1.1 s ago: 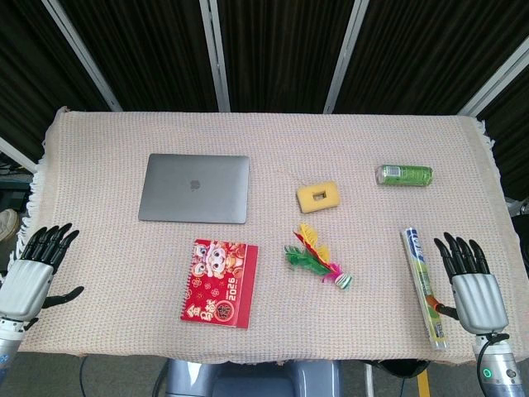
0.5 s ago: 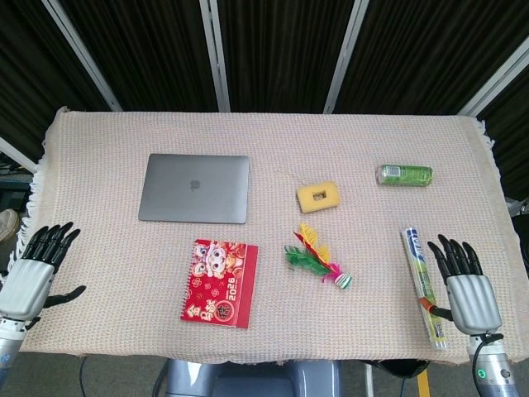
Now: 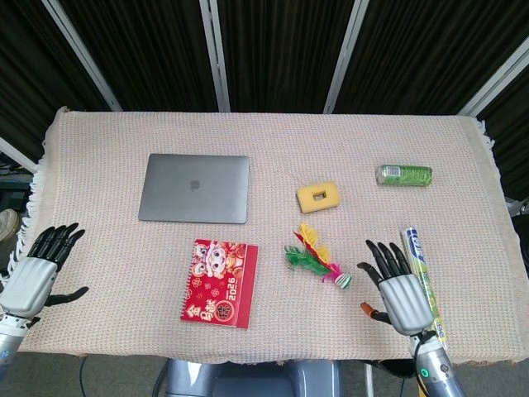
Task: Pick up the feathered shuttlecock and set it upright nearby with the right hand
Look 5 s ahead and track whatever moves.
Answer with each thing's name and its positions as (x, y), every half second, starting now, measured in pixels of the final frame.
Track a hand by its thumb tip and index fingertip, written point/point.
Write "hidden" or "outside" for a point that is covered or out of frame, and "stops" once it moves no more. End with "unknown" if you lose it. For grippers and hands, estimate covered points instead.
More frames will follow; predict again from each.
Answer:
colorful feathered shuttlecock: (317, 257) (317, 257) (316, 258) (316, 258) (315, 257) (314, 257) (335, 251) (361, 244) (370, 242) (365, 252) (356, 262)
left robot hand: (88, 288)/(84, 230) (89, 285)/(85, 227) (91, 282)/(87, 224) (92, 279)/(87, 221) (91, 278)/(87, 221) (92, 280)/(88, 223) (95, 285)/(92, 227) (99, 288)/(98, 231) stops
right robot hand: (362, 304)/(357, 265) (334, 280)/(326, 246) (320, 268)/(312, 235) (312, 264)/(305, 235) (309, 261)/(309, 248) (312, 257)/(312, 251) (336, 253)/(336, 246) (364, 247)/(369, 237) (375, 243)/(385, 234) (372, 252)/(379, 243) (363, 264)/(367, 251)

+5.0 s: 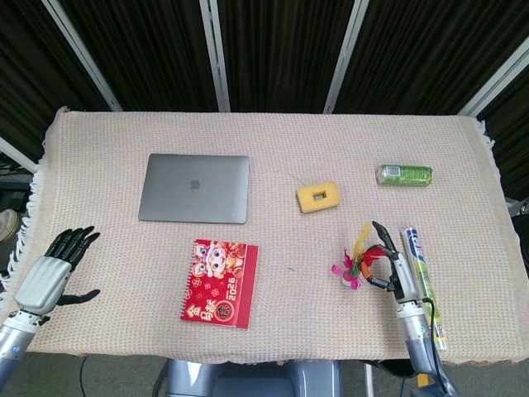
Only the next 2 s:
colorful feathered shuttlecock: (356, 262) (357, 269) (362, 273) stops
right robot hand: (363, 264)/(367, 251) (371, 266)/(376, 244) (387, 272)/(404, 227) (419, 272)/(432, 218) (444, 273)/(451, 218)

